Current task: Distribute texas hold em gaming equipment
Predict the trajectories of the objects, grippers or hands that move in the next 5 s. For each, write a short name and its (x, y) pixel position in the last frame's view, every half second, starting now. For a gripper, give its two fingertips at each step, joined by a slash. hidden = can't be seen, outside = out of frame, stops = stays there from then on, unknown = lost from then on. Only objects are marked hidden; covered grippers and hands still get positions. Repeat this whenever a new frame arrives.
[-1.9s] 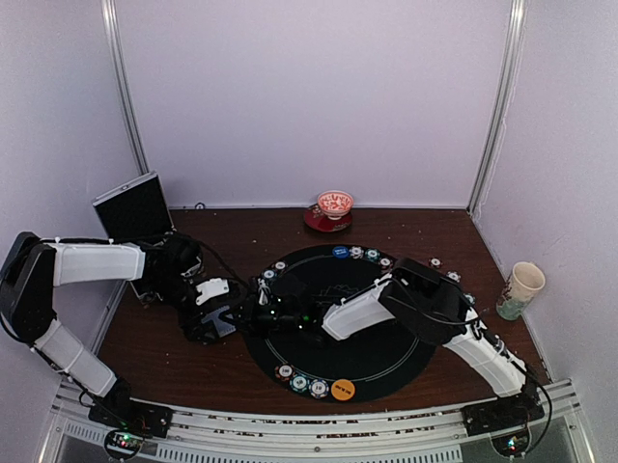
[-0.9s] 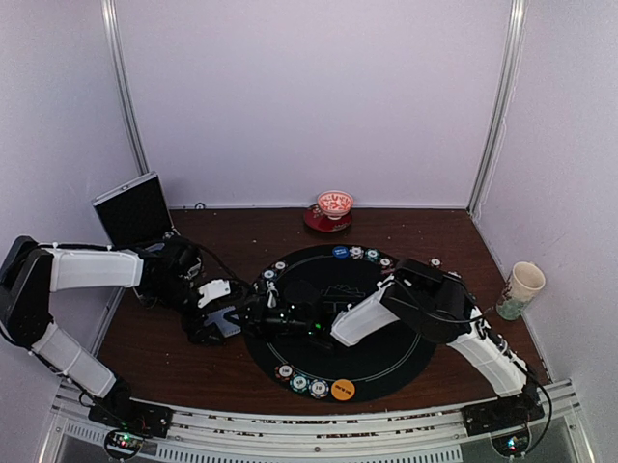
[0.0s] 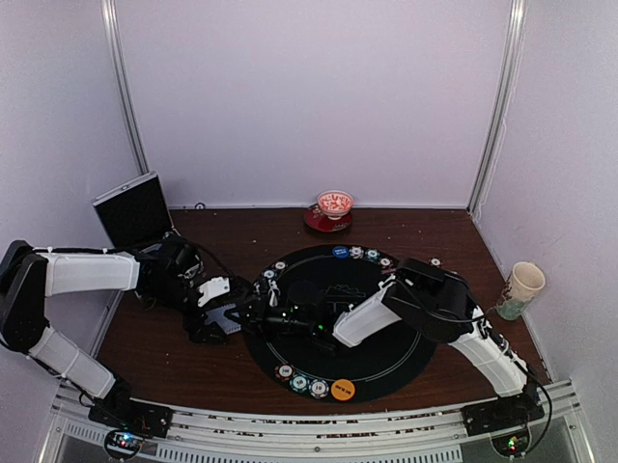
deck of blue-backed cards: (222, 319) (223, 318) (223, 317) (222, 316) (223, 314) (225, 314) (231, 314) (243, 313) (250, 313) stops
blue-backed playing card: (222, 318) (223, 317) (223, 316) (222, 315) (223, 313) (225, 313) (232, 313) (246, 311) (254, 310) (259, 310) (260, 310)
left gripper: (224, 333)/(218, 322) (225, 333)/(219, 321) (225, 332)/(219, 320) (226, 331)/(219, 319) (228, 329)/(220, 317) (229, 328)/(222, 317) (234, 329)/(227, 317) (246, 327)/(239, 316) (251, 326)/(245, 315) stops
right gripper: (224, 313)/(231, 322) (225, 310)/(232, 321) (225, 309)/(232, 320) (224, 308)/(231, 319) (225, 307)/(232, 318) (224, 309)/(233, 318) (230, 308)/(240, 318) (245, 309)/(254, 318) (257, 310)/(263, 316) (264, 308)/(267, 313) (267, 309)/(268, 312)

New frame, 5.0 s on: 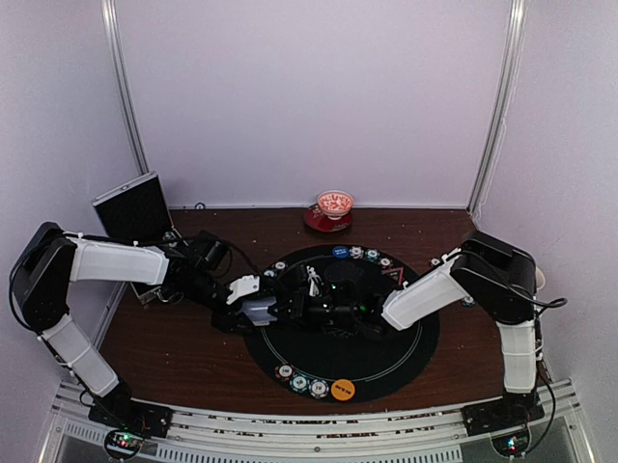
blue-backed playing card: (260, 310) (262, 309) (280, 298) (313, 285) (318, 257) stops
right gripper: (267, 310)/(268, 312) (269, 306)/(270, 309) (290, 294)/(291, 297) (323, 283)/(324, 286) (325, 257)/(326, 259) (328, 256)/(329, 260) (330, 255)/(331, 260) (332, 254)/(333, 261) (342, 255)/(344, 265) (288, 293)/(290, 305) (256, 306)/(262, 316)

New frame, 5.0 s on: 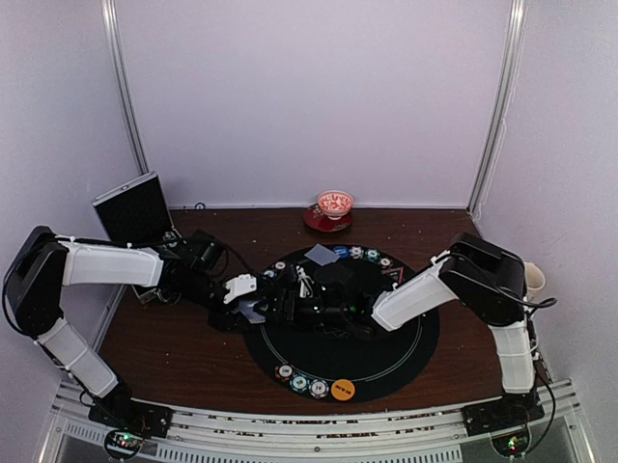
blue-backed playing card: (249, 310) (252, 309) (255, 309) (259, 309) (266, 307) (273, 305) (289, 303) (335, 314) (388, 341) (391, 355) (381, 368)
right gripper: (254, 307)/(261, 316) (257, 307)/(263, 315) (260, 307)/(265, 314) (263, 308)/(266, 312) (270, 305)/(272, 309) (278, 303)/(279, 306) (293, 301)/(294, 304) (339, 313)/(340, 316) (392, 340)/(393, 343) (395, 353)/(396, 356) (387, 366)/(388, 369)

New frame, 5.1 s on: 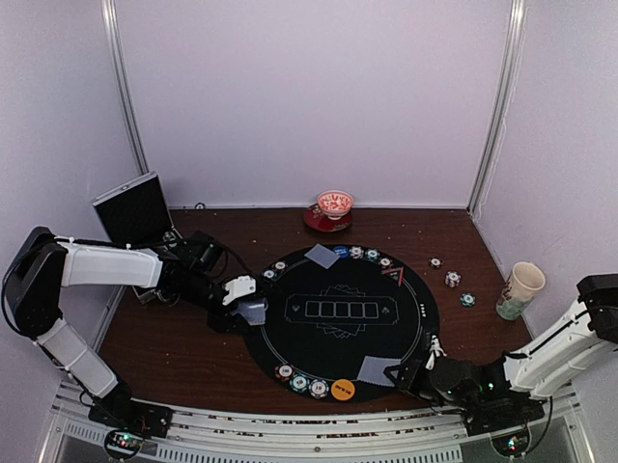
right gripper: (384, 369)/(385, 372) (379, 364)/(389, 379) (378, 347)/(383, 364) (326, 321)/(330, 337) (269, 304)/(274, 316) (252, 307)/(260, 317) (251, 307)/(259, 316) (255, 306)/(261, 315) (252, 304)/(259, 314) (248, 303)/(256, 313) (257, 305)/(262, 312)

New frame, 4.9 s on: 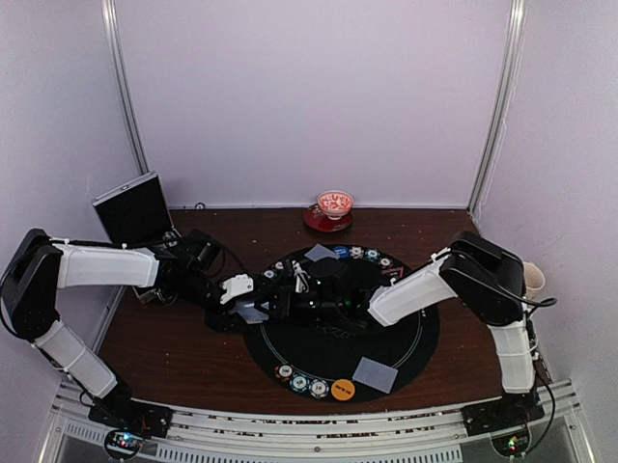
deck of blue-backed cards: (246, 311) (245, 311) (245, 311) (240, 304) (231, 294) (230, 293) (230, 293) (230, 293) (234, 298) (237, 306) (237, 308)
blue-backed playing card: (251, 309) (256, 309) (269, 309) (287, 305) (263, 322) (257, 325) stops
blue-backed playing card: hidden hidden (245, 310) (240, 303) (231, 293) (230, 292) (230, 292) (230, 292) (234, 297) (237, 305) (238, 307)
left gripper: (247, 324)/(241, 313) (247, 324)/(241, 313) (247, 324)/(240, 313) (242, 318)/(235, 307) (235, 310)/(228, 298) (235, 309)/(227, 297) (235, 309)/(227, 297) (235, 309)/(227, 297) (239, 314)/(230, 302) (243, 321)/(233, 310) (243, 324)/(233, 312)
right gripper: (254, 305)/(260, 313) (266, 305)/(267, 309) (282, 304)/(283, 307) (300, 300)/(301, 303) (274, 316)/(275, 319) (266, 316)/(269, 322) (260, 315)/(266, 324) (278, 300)/(283, 314) (254, 297)/(260, 309) (238, 301)/(248, 312) (237, 305)/(246, 313)

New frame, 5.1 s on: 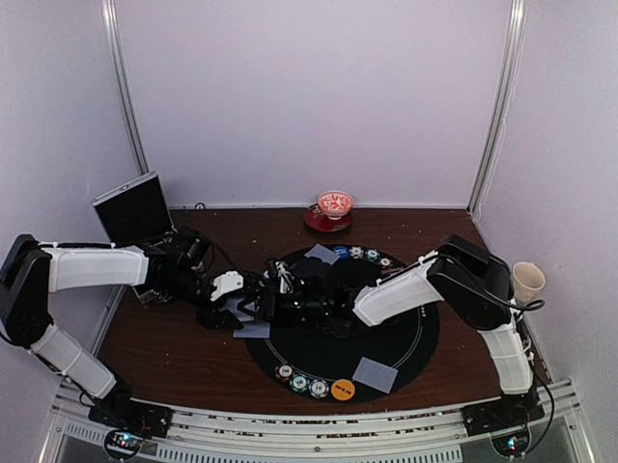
blue-backed playing card: (238, 308) (242, 307) (249, 307) (283, 281) (317, 255) (324, 239) (324, 248) stops
right gripper: (238, 306)/(246, 313) (247, 304)/(251, 310) (254, 302)/(255, 305) (287, 279)/(288, 282) (320, 255)/(321, 258) (325, 239)/(326, 242) (325, 248)/(326, 251) (325, 248)/(326, 254) (328, 247)/(326, 257) (328, 245)/(324, 257) (323, 246)/(331, 257)

